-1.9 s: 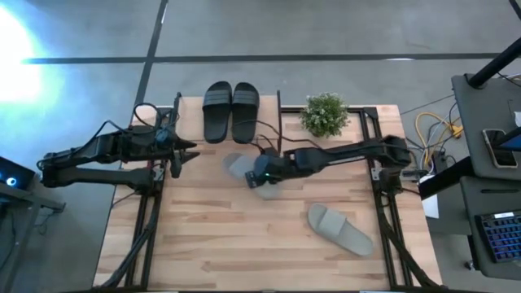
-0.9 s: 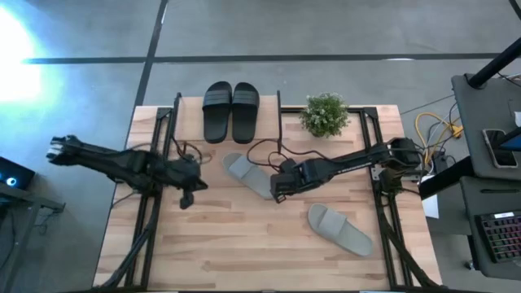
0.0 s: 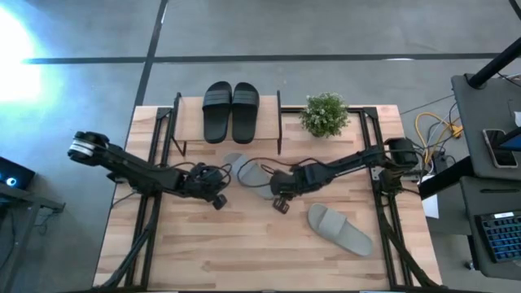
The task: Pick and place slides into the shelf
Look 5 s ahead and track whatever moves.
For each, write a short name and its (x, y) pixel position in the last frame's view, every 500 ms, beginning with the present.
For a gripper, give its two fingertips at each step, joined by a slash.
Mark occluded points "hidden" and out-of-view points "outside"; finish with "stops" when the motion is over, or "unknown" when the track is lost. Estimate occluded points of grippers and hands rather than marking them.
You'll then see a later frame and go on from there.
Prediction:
gray slide sandal: (252, 176) (250, 175) (249, 175) (246, 174) (241, 173) (240, 173) (243, 173) (251, 173) stops
robot's left gripper: (226, 184)/(226, 184) (228, 183)/(228, 183) (224, 182)/(224, 182) (222, 184)/(222, 184) (218, 184)/(218, 184) (218, 173)/(218, 173) (227, 167)/(228, 167) (241, 166)/(241, 166) (226, 162)/(226, 162) (218, 165)/(218, 165) (219, 167)/(219, 167)
robot's right gripper: (280, 192)/(280, 192) (262, 205)/(262, 205) (274, 197)/(274, 197) (259, 190)/(259, 190) (261, 191)/(261, 191) (264, 168)/(264, 168) (266, 165)/(266, 165) (268, 165)/(268, 165) (279, 186)/(279, 186) (261, 193)/(261, 193) (291, 193)/(291, 193)

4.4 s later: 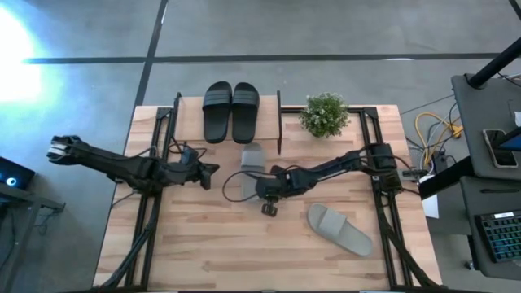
gray slide sandal: (339, 230) (339, 230) (339, 230) (337, 229) (322, 224) (314, 223) (315, 223) (311, 226) (292, 243) (288, 246) (287, 246)
robot's left gripper: (218, 165)/(218, 165) (218, 166)/(218, 166) (224, 174)/(224, 174) (222, 173)/(224, 175) (222, 175)/(224, 177) (224, 176)/(226, 178) (236, 186)/(237, 189) (236, 186)/(237, 188) (235, 183)/(235, 186) (237, 207)/(237, 208) (264, 211)/(266, 218)
robot's right gripper: (264, 193)/(264, 193) (283, 191)/(283, 191) (324, 218)/(326, 217) (330, 236)/(339, 235) (314, 223)/(316, 223) (287, 217)/(287, 217) (309, 220)/(312, 218) (342, 209)/(342, 209) (297, 215)/(297, 215) (307, 205)/(307, 205) (323, 211)/(325, 209)

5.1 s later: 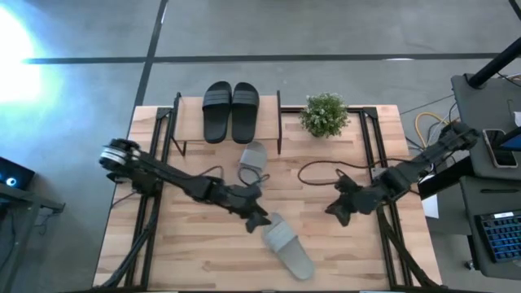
gray slide sandal: (287, 246) (287, 246) (287, 246) (287, 246) (287, 246) (287, 246) (289, 248) (267, 237) (229, 230) stops
robot's left gripper: (268, 215)/(271, 222) (276, 228)/(280, 234) (273, 225)/(277, 231) (272, 228)/(276, 235) (273, 225)/(277, 232) (277, 227)/(281, 234) (278, 235)/(280, 239) (265, 234)/(265, 234) (216, 224)/(216, 224) (215, 210)/(219, 215) (199, 204)/(206, 215)
robot's right gripper: (326, 211)/(327, 208) (327, 211)/(329, 208) (325, 213)/(327, 210) (325, 213)/(326, 210) (325, 213)/(326, 210) (325, 213)/(326, 210) (325, 213)/(327, 210) (326, 212)/(327, 209) (310, 215)/(311, 212) (294, 223)/(295, 221) (298, 222)/(298, 219)

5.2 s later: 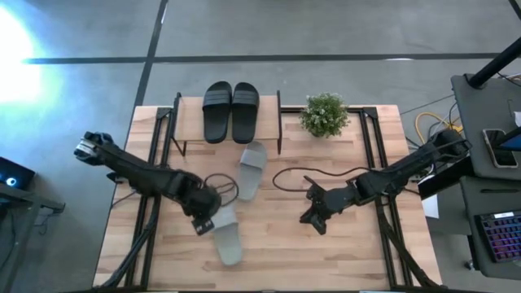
gray slide sandal: (225, 230) (225, 230) (230, 224) (231, 222) (231, 222) (229, 214) (225, 202) stops
robot's left gripper: (200, 214)/(204, 222) (210, 242)/(210, 243) (217, 233)/(217, 233) (207, 223)/(207, 223) (235, 233)/(235, 233) (230, 211)/(230, 211) (234, 199)/(234, 199) (220, 216)/(220, 216) (204, 207)/(204, 207) (212, 191)/(212, 191) (215, 198)/(215, 198)
robot's right gripper: (300, 221)/(301, 219) (304, 221)/(305, 219) (303, 218)/(304, 216) (305, 218)/(306, 215) (302, 212)/(302, 210) stops

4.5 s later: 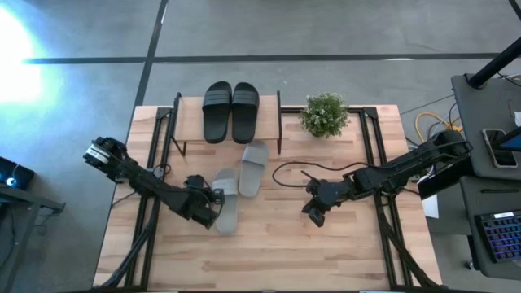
gray slide sandal: (225, 202) (225, 202) (225, 202) (225, 202) (225, 202) (225, 202) (225, 202) (224, 196) (222, 185) (221, 181) (221, 181)
robot's left gripper: (212, 191)/(212, 191) (215, 198)/(215, 198) (223, 230)/(223, 230) (218, 251)/(218, 251) (223, 241)/(223, 241) (227, 243)/(227, 243) (227, 247)/(227, 247) (228, 235)/(228, 235) (232, 216)/(232, 216) (219, 217)/(219, 217) (203, 196)/(203, 196)
robot's right gripper: (302, 211)/(303, 209) (303, 213)/(303, 212) (272, 218)/(272, 218) (248, 191)/(248, 191) (253, 196)/(253, 196) (248, 191)/(248, 191) (274, 188)/(274, 188) (281, 198)/(281, 198) stops

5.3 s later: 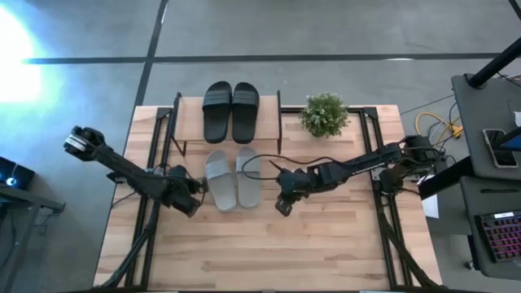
robot's left gripper: (197, 184)/(197, 184) (207, 176)/(207, 176) (211, 175)/(211, 175) (195, 173)/(195, 173) (202, 167)/(202, 167) (198, 172)/(198, 172) (201, 185)/(201, 185) (206, 201)/(206, 201) (209, 216)/(209, 216) (215, 220)/(215, 220) (211, 216)/(211, 216)
robot's right gripper: (278, 197)/(278, 197) (277, 195)/(277, 195) (276, 195)/(276, 195) (274, 196)/(274, 196) (264, 195)/(264, 195) (254, 195)/(254, 195) (266, 187)/(266, 187) (261, 172)/(261, 172) (260, 172)/(260, 172) (271, 187)/(271, 187) (259, 196)/(259, 196)

